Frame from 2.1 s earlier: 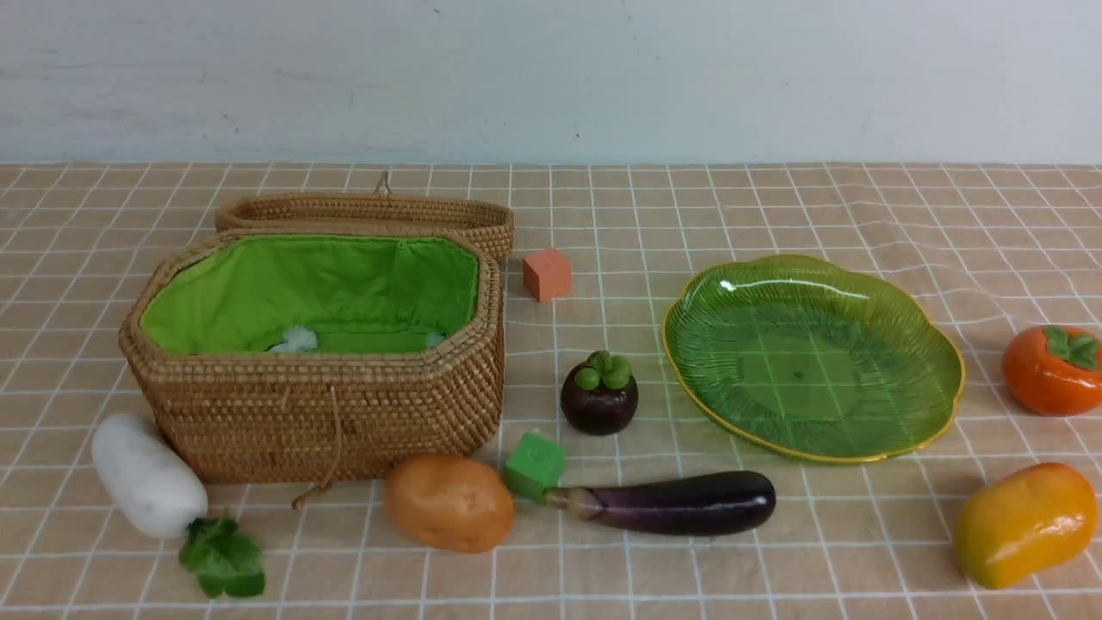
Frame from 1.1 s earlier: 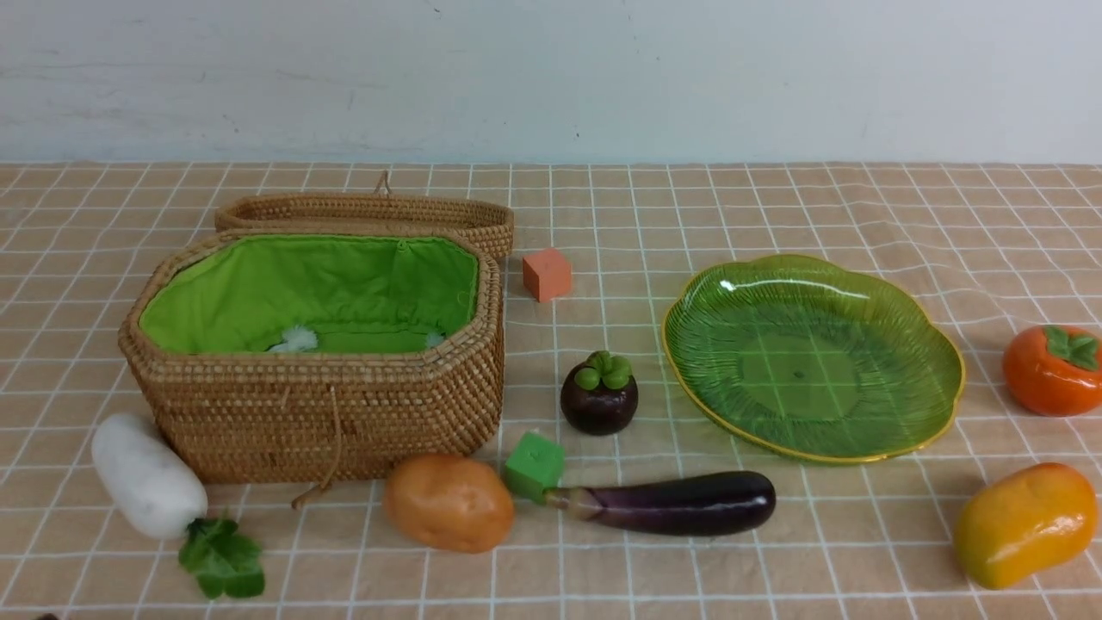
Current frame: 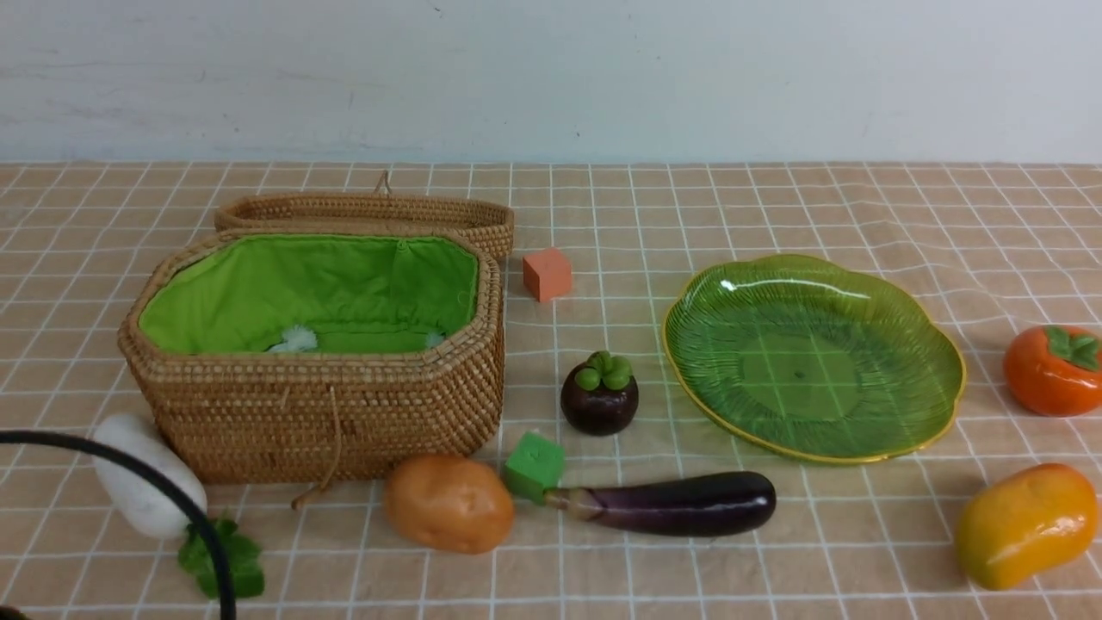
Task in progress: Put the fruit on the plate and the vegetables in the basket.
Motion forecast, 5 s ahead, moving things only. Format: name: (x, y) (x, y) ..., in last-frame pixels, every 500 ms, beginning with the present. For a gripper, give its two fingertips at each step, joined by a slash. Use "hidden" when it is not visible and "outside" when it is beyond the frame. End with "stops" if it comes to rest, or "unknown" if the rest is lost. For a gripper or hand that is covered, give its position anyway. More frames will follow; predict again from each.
white radish with green leaves: (169, 498) (169, 498) (169, 498) (169, 498) (169, 498) (165, 495) (157, 488) (143, 481) (137, 475) (145, 473) (146, 470)
robot's left gripper: outside (114, 507)/(151, 497) (143, 516)/(233, 492) (102, 502)/(146, 492) (112, 520)/(179, 503) (133, 536)/(218, 514) (122, 517)/(197, 494) (117, 528)/(179, 510) (82, 508)/(82, 508) (92, 532)/(152, 505) (138, 546)/(212, 509)

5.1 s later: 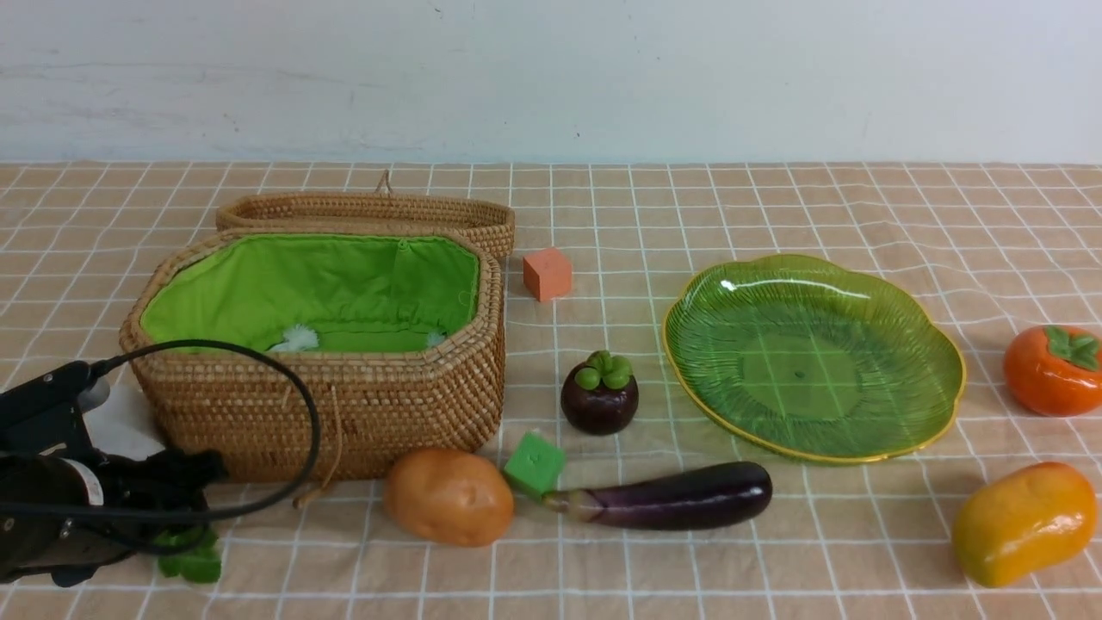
white radish with green leaves: (146, 470) hidden hidden (310, 284) (295, 316) (275, 355) hidden (267, 351) stops
brown potato: (449, 498) (449, 501) (449, 503) (449, 503) (449, 503) (449, 503) (449, 503) (447, 504) (416, 514) (409, 575) (408, 581)
robot's left gripper: (142, 545)/(208, 513) (111, 551)/(111, 551) outside (230, 335)/(230, 335) (261, 295)/(280, 323) (261, 317)/(323, 360) (483, 518)/(479, 580) (489, 469)/(465, 557) (458, 477)/(448, 555) (465, 543)/outside (462, 539)/outside

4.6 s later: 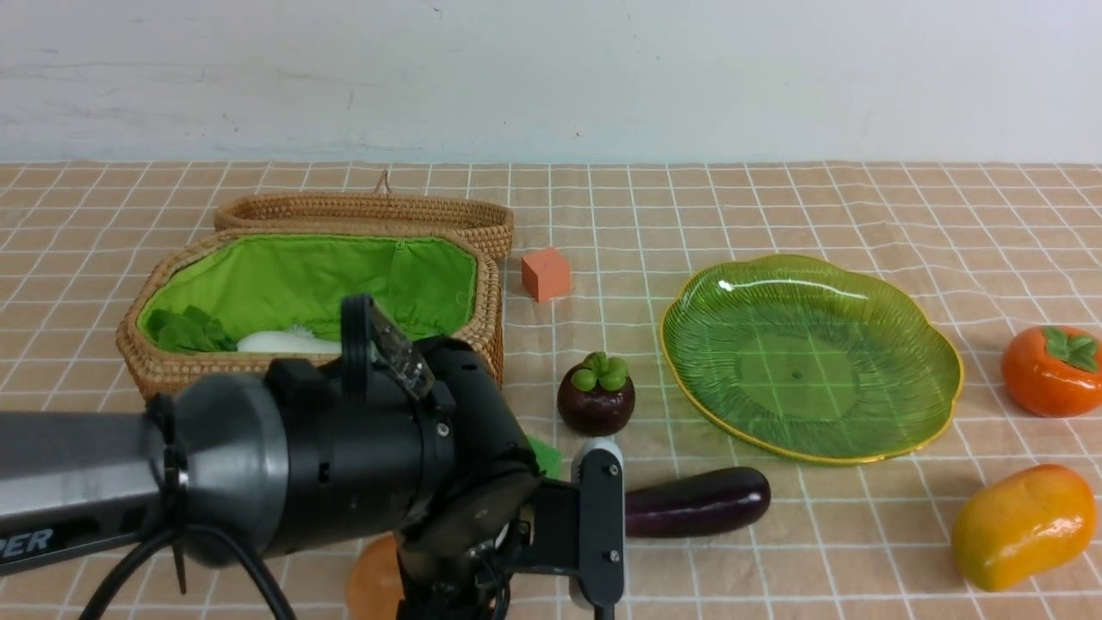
brown potato: (408, 580) (408, 582) (412, 555) (356, 368) (310, 263) hidden hidden (396, 362) hidden (396, 362) hidden
purple eggplant: (663, 503) (663, 503) (663, 503) (663, 503) (663, 503) (663, 503) (663, 503) (684, 503) (689, 501) stops
robot's left gripper: (465, 546)/outside (461, 547)/outside (459, 530)/outside (405, 251)/(429, 350) (337, 199)/(373, 282) (372, 297)/(419, 353) (663, 503)/(685, 548) (691, 487)/(699, 515) (696, 512)/(700, 526) (667, 466)/(688, 537) (659, 484)/(674, 536)

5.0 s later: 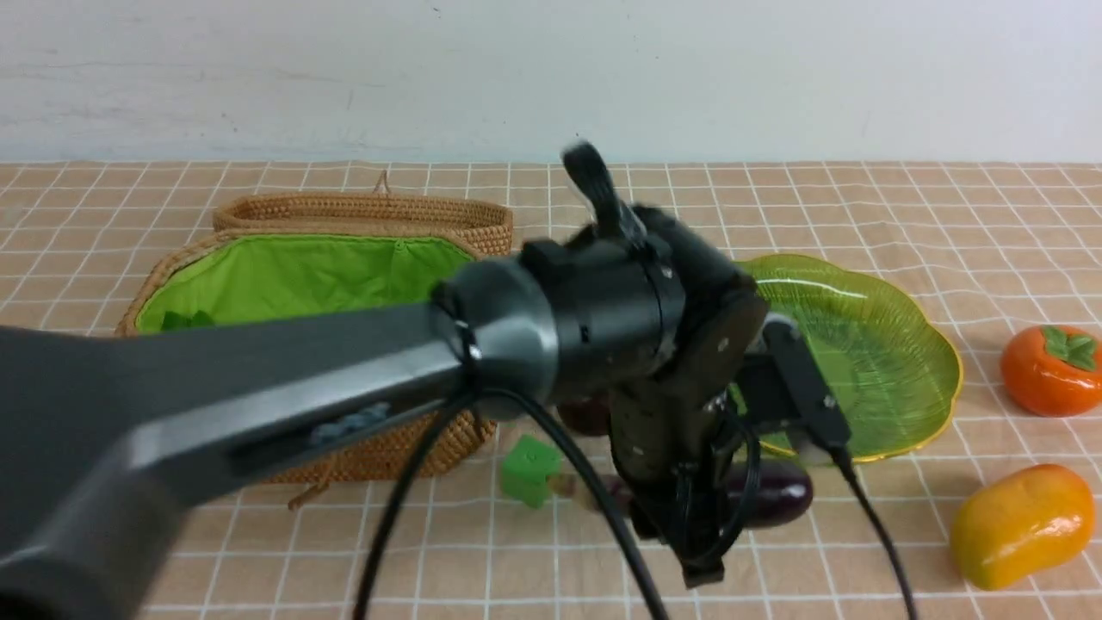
purple eggplant: (692, 494) (393, 234) (350, 319) hidden hidden hidden hidden (353, 325) stops
dark purple mangosteen: (596, 394) (596, 394) (596, 394) (596, 394) (596, 394) (594, 392) (751, 312) (783, 364) (777, 363) (747, 329) (737, 323)
robot's left gripper: (659, 484)/(674, 536) (355, 232)/(374, 278) (314, 245)/(364, 308) (624, 382)/(628, 389) (590, 341)/(633, 408) (587, 369)/(625, 420) (729, 264)/(787, 309) (765, 340)/(827, 387) (747, 297)/(789, 321) (581, 229)/(581, 229) (305, 547)/(305, 547)
robot's right gripper: outside outside outside outside outside outside outside outside outside outside (1005, 478)/(1100, 517)

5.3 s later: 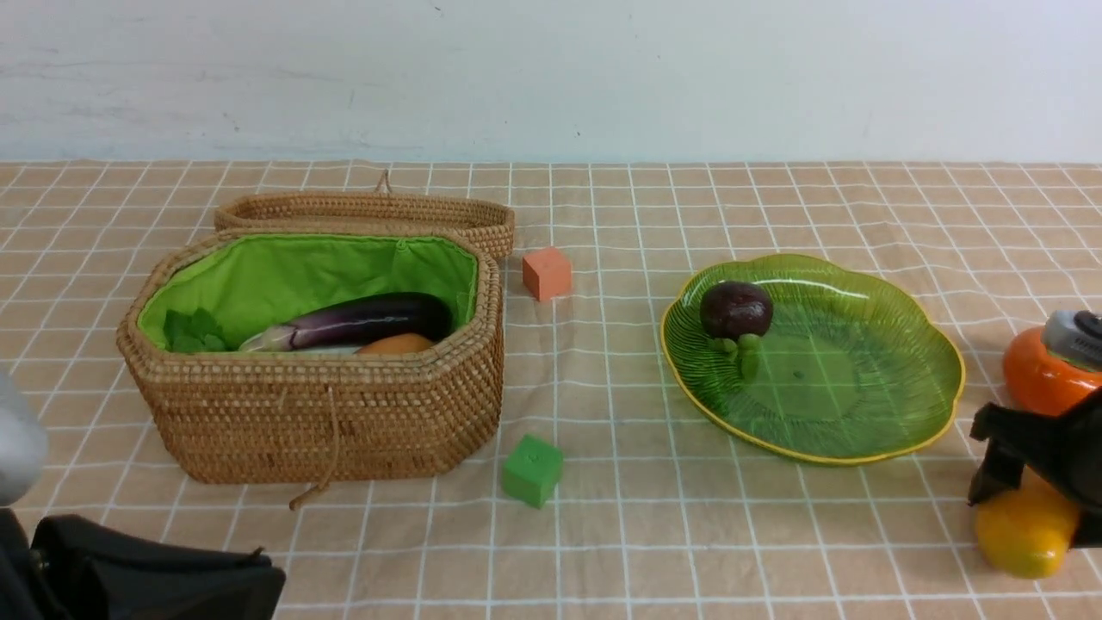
yellow mango: (1030, 515) (1043, 462) (861, 355) (858, 357) (859, 359) (858, 359) (852, 359) (861, 360) (863, 358) (881, 358) (894, 356)
orange persimmon: (1054, 370) (1054, 370) (1054, 370) (1054, 370) (1050, 366) (1036, 359) (1027, 341) (1036, 304) (848, 309) (806, 348) (809, 346)
robot's left gripper: (268, 588)/(268, 588) (264, 593)/(264, 593) (293, 467)/(293, 467) (300, 447)/(300, 447) (298, 476)/(298, 477) (298, 476)/(299, 477) (297, 478)/(299, 480) (296, 484)/(298, 486) (296, 483)/(298, 486) (289, 481)/(289, 482) (120, 602)/(120, 602)
robot's right gripper: (974, 490)/(1062, 531) (976, 466)/(1054, 491) (810, 362)/(874, 372) (982, 298)/(1065, 313) (1070, 345)/outside (1033, 332)/(1090, 375) (991, 323)/(1044, 361) (1025, 300)/(1075, 331) (809, 302)/(858, 309) (851, 259)/(914, 265) outside

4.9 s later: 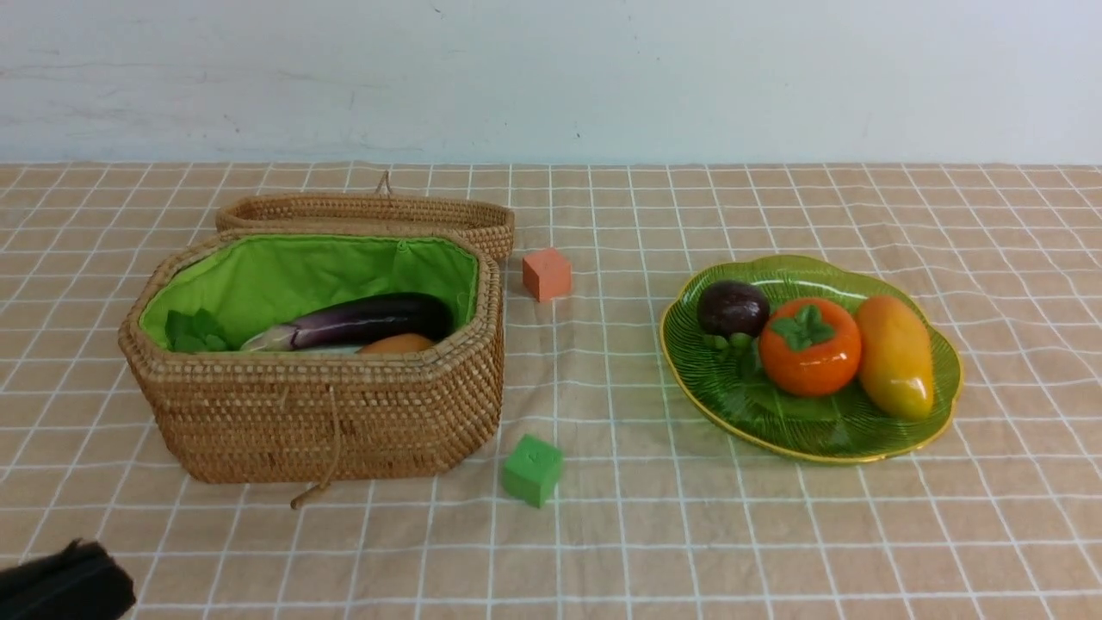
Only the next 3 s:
robot's left gripper: (119, 579)/(119, 579) outside outside outside outside outside outside

